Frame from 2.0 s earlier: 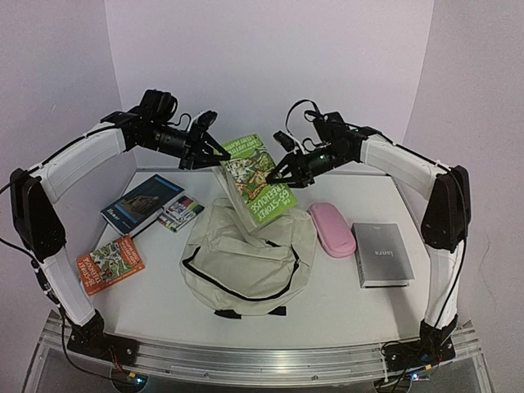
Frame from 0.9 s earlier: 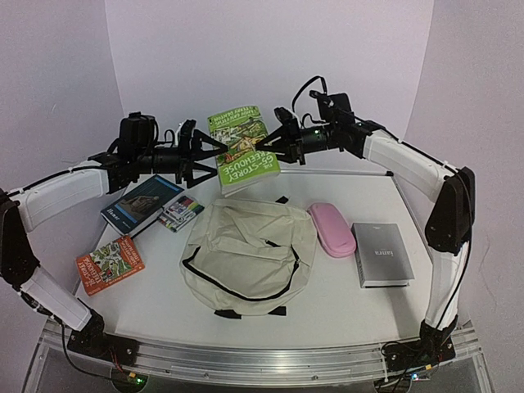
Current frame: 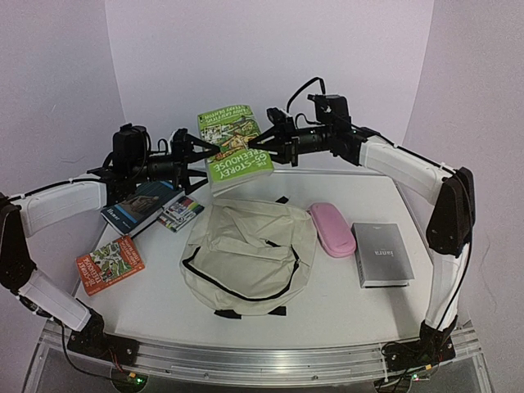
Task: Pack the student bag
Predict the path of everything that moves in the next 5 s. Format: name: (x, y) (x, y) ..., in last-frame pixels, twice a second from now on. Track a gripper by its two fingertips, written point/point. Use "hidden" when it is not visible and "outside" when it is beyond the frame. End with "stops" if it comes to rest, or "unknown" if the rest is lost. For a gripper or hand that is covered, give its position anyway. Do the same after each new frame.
green paperback book: (236, 149) (234, 152) (226, 169) (219, 187) (211, 204) (185, 208) (159, 209) (154, 214) (165, 214) (194, 218) (211, 214)
cream backpack: (249, 256) (249, 256) (254, 250) (258, 245) (263, 239) (264, 237) (263, 237) (261, 237) (258, 235) (252, 232) (245, 234)
pink pencil case: (332, 229) (332, 229) (339, 230) (345, 231) (352, 232) stops
gray hardcover book: (382, 255) (382, 255) (386, 256) (390, 257) (394, 258) stops
robot's left gripper: (213, 176)/(219, 150) (217, 161)/(217, 156) (191, 196)/(194, 190) (190, 239)/(195, 235) (208, 212)/(212, 208) (178, 192)/(182, 187) (149, 212)/(154, 206) (139, 222)/(143, 216) (151, 220)/(154, 213) (175, 222)/(177, 216) (211, 217)/(214, 212)
robot's right gripper: (250, 147)/(251, 151) (251, 152)/(252, 157) (261, 181)/(274, 184) (280, 238)/(294, 233) (281, 246)/(295, 241) (236, 237)/(250, 229) (224, 261)/(234, 257) (225, 252)/(226, 252) (230, 210)/(230, 210) (227, 179)/(227, 179) (221, 168)/(221, 168)

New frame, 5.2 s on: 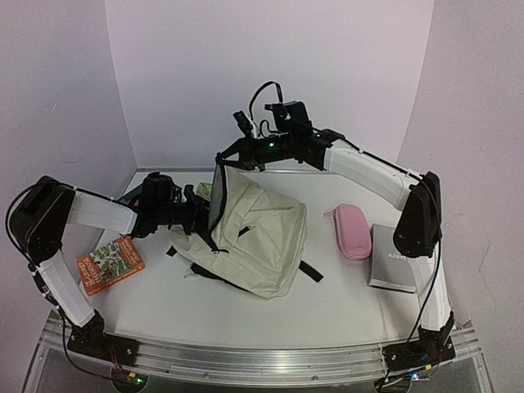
green paperback book: (214, 210) (215, 214) (218, 218) hidden hidden hidden hidden hidden (257, 226) (260, 222) (263, 216)
cream backpack: (242, 237) (241, 242) (241, 246) (232, 250) (231, 246) (237, 236) (241, 231) (240, 231) (242, 231) (247, 230) (252, 228)
robot's left gripper: (219, 214)/(221, 208) (202, 219)/(205, 214) (209, 227)/(212, 222) (231, 239)/(233, 234) (215, 237)/(218, 231) (229, 227)/(232, 222) (252, 226)/(253, 220) (250, 235)/(255, 222) (240, 234)/(255, 212) (237, 227)/(248, 212) (199, 205)/(223, 183)
robot's right gripper: (218, 161)/(218, 161) (221, 168)/(221, 168) (226, 159)/(226, 159) (208, 174)/(208, 174) (227, 174)/(227, 174) (240, 156)/(240, 156) (218, 166)/(218, 166) (231, 179)/(231, 179) (299, 208)/(299, 208) (281, 202)/(281, 202) (289, 202)/(294, 202)

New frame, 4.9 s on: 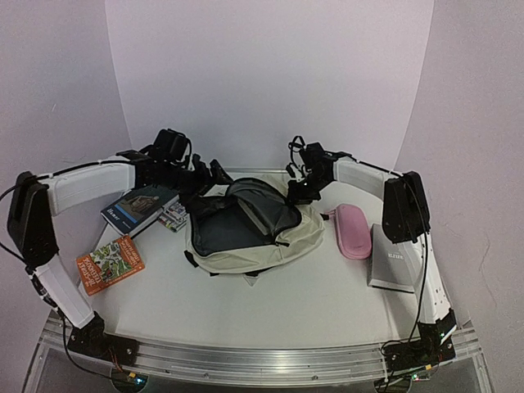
orange paperback book: (110, 265) (110, 265) (110, 265) (110, 265) (110, 266) (134, 266) (138, 266) (138, 268) (141, 275) stops
robot's left gripper: (209, 205)/(232, 183) (118, 262)/(143, 237) (97, 258)/(121, 238) (96, 251)/(117, 233) (102, 255)/(124, 239) (149, 260)/(176, 250) (133, 239)/(161, 225) (148, 246)/(171, 237) (155, 249)/(183, 239) (110, 287)/(129, 258) (106, 308)/(117, 277)
robot's right gripper: (289, 203)/(292, 203) (284, 187)/(302, 187) (282, 179)/(303, 179) (287, 175)/(305, 173) (289, 177)/(307, 174) (289, 177)/(306, 174) (287, 176)/(302, 175) (284, 177)/(299, 176) (270, 185)/(284, 183) (260, 191)/(274, 188) (259, 190)/(273, 187)

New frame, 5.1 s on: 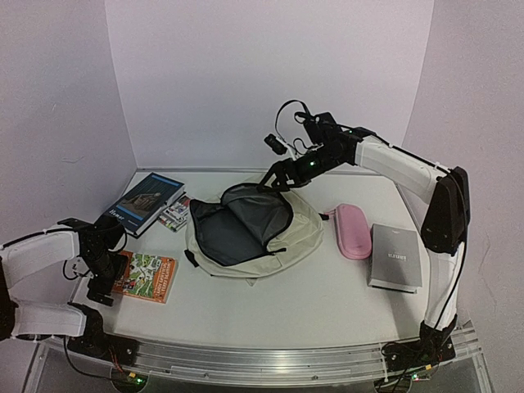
cream backpack: (252, 228) (259, 226) (283, 221) (293, 219) stops
orange paperback book: (141, 276) (165, 256) (201, 240) (213, 244) (213, 243) (212, 243) (204, 220) (196, 196) (199, 196) (205, 197) (219, 191)
pack of colored markers: (178, 213) (186, 208) (206, 196) (206, 196) (206, 196) (206, 196) hidden hidden hidden hidden (206, 196)
pink pencil case: (353, 232) (354, 231) (362, 228) (372, 226) stops
robot's left gripper: (110, 304)/(121, 274) (142, 257)/(159, 240) (189, 233)/(204, 226) (177, 246)/(195, 233) (182, 245)/(198, 230) (191, 247)/(202, 234) (182, 239)/(198, 218) (167, 229)/(180, 204) (185, 217)/(191, 200) (191, 197)/(192, 191) (206, 192)/(207, 186)
robot's right gripper: (259, 190)/(273, 187) (259, 190)/(272, 187) (254, 194)/(267, 191) (216, 225)/(230, 226) (222, 245)/(237, 246) (225, 250)/(232, 252) (220, 236)/(222, 238) (215, 193)/(216, 195) (217, 202)/(218, 204) (230, 187)/(238, 199) (274, 195)/(290, 190)

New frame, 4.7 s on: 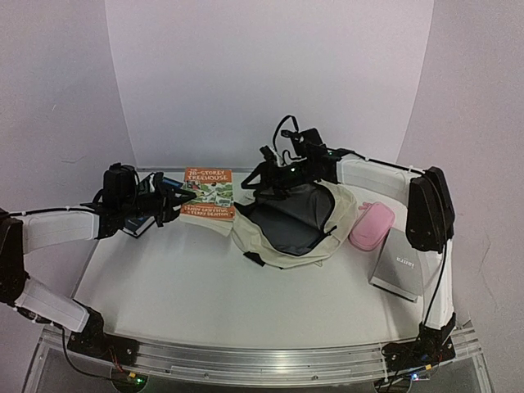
cream backpack: (293, 219) (293, 219) (293, 219) (292, 219) (282, 221) (279, 223) (277, 222) (276, 221) stops
orange paperback book: (207, 197) (225, 189) (229, 192) (235, 201) (253, 220) (247, 217) (253, 208) (255, 202) (253, 199) (251, 203) (250, 213)
robot's left gripper: (193, 201)/(194, 194) (211, 192)/(212, 186) (215, 195)/(216, 188) (221, 203)/(222, 197) (240, 222)/(241, 215) (232, 220)/(234, 214) (242, 205)/(244, 199) (238, 213)/(240, 207) (235, 216)/(237, 209) (242, 203)/(243, 196) (240, 218)/(242, 212)
robot's right gripper: (244, 186)/(255, 195) (277, 198)/(295, 189) (288, 217)/(302, 205) (292, 206)/(292, 205) (281, 197)/(281, 197) (279, 201)/(279, 201) (277, 202)/(277, 202) (276, 201)/(276, 201) (275, 201)/(275, 201) stops

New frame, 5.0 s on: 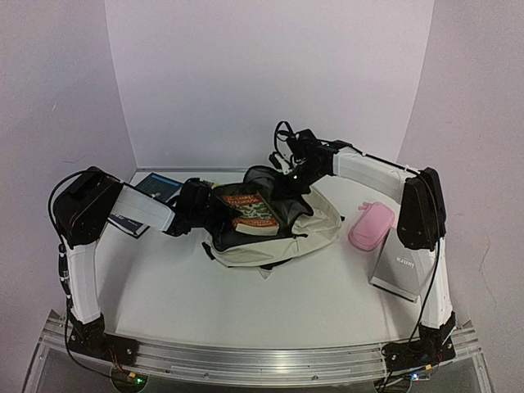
robot's left gripper: (238, 220)/(241, 214) (230, 232)/(248, 210) (182, 206)/(203, 182) (136, 197)/(157, 182) (146, 198)/(167, 197) (151, 200)/(166, 204) (153, 204)/(160, 208) (154, 203)/(161, 207) (155, 198)/(163, 203) (154, 196)/(163, 202) (156, 195)/(156, 195)
robot's right gripper: (273, 198)/(273, 198) (274, 196)/(274, 196) (282, 193)/(282, 193) (279, 190)/(293, 189) (276, 189)/(291, 188) (275, 188)/(291, 187) (276, 181)/(292, 180) (277, 182)/(293, 182) (279, 185)/(295, 184) stops

